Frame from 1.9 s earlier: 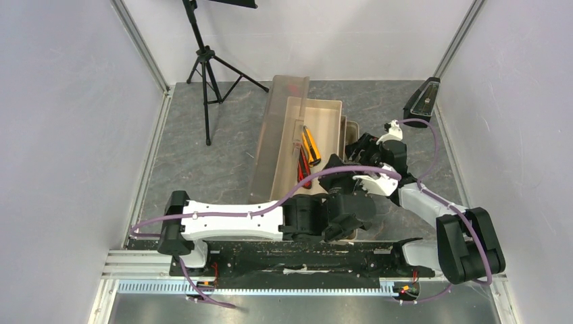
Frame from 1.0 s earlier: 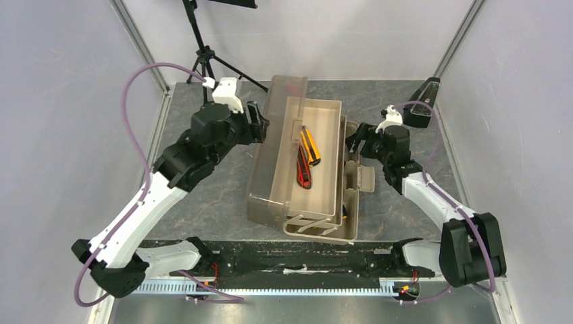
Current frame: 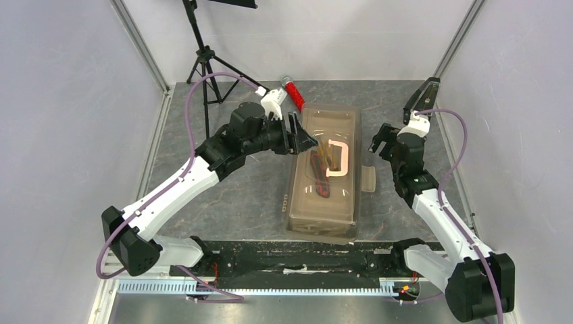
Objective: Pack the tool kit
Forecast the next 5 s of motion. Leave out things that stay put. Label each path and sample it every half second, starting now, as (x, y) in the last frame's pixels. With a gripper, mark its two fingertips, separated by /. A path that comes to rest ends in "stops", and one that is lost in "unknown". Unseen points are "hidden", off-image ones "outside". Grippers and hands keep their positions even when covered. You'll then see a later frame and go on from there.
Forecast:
beige toolbox with translucent lid: (324, 173) (313, 169) (301, 167) (299, 167) (297, 167) (297, 167) (297, 167) (297, 167) (297, 167) (296, 167) (291, 167)
red and black utility knife: (320, 175) (309, 174) (295, 170) (294, 169) (293, 168) (293, 168) (293, 168) (293, 168) (293, 168) (291, 168) (287, 167)
yellow utility knife: (327, 153) (314, 152) (303, 149) hidden hidden hidden hidden hidden hidden hidden hidden
robot's left gripper: (301, 141)/(316, 142) (287, 153)/(305, 153) (265, 145)/(281, 143) (283, 133)/(301, 135) (300, 150)/(315, 153) (300, 149)/(315, 152) stops
robot's right gripper: (376, 137)/(399, 144) (354, 148)/(374, 149) (335, 150)/(356, 149) (348, 161)/(362, 164) (351, 166)/(355, 172) (338, 173)/(342, 178) (337, 170)/(339, 172) (337, 172)/(337, 173) (337, 171)/(338, 172) (335, 170)/(337, 174) (331, 167)/(332, 175)

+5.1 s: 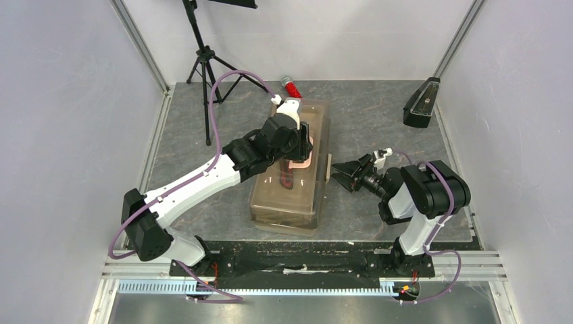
robot's left gripper: (297, 145)/(311, 147) (297, 145)/(311, 147) (297, 145)/(311, 147) (298, 145)/(311, 147) (298, 145)/(311, 147) (298, 145)/(311, 147) (298, 145)/(311, 147) (298, 145)/(311, 147) (254, 140)/(273, 138) (258, 153)/(274, 150) (264, 151)/(277, 146)

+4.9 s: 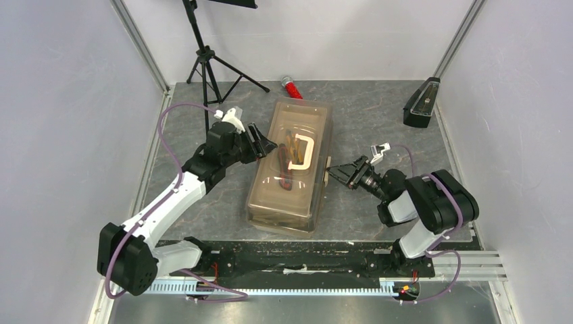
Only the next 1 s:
robot's left gripper: (264, 151)/(277, 147) (261, 147)/(274, 142) (215, 138)/(238, 132)
robot's right gripper: (326, 170)/(328, 172) (327, 166)/(329, 170) (354, 126)/(373, 127)

